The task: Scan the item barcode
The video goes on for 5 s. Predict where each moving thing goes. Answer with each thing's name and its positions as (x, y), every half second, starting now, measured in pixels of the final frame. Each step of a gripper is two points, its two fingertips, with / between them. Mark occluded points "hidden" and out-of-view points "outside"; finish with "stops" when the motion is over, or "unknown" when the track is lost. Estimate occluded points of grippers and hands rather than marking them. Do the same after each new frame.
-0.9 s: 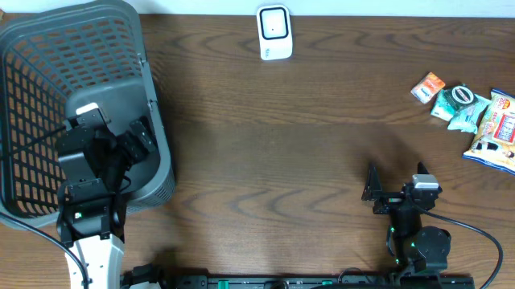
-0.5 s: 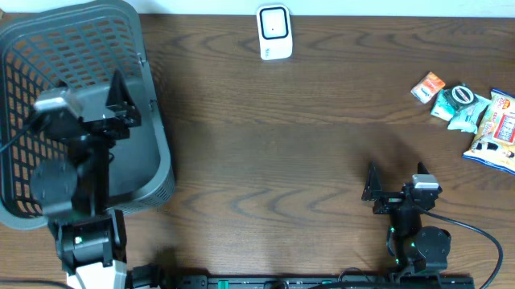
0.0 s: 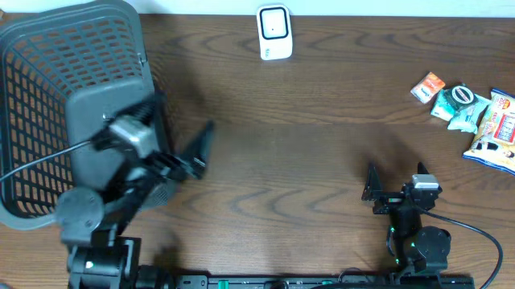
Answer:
grey plastic basket: (85, 114) (78, 113) (61, 115) (58, 116) (52, 119) stops
robot's left gripper: (168, 93)/(213, 120) (204, 137)/(243, 156) (133, 146)/(178, 141) (121, 131)/(167, 124) (94, 123)/(140, 111) (120, 128)/(165, 127) (132, 152)/(176, 154) (137, 160)/(179, 162) (138, 163)/(179, 164) (144, 162)/(186, 166) (133, 165)/(175, 163)

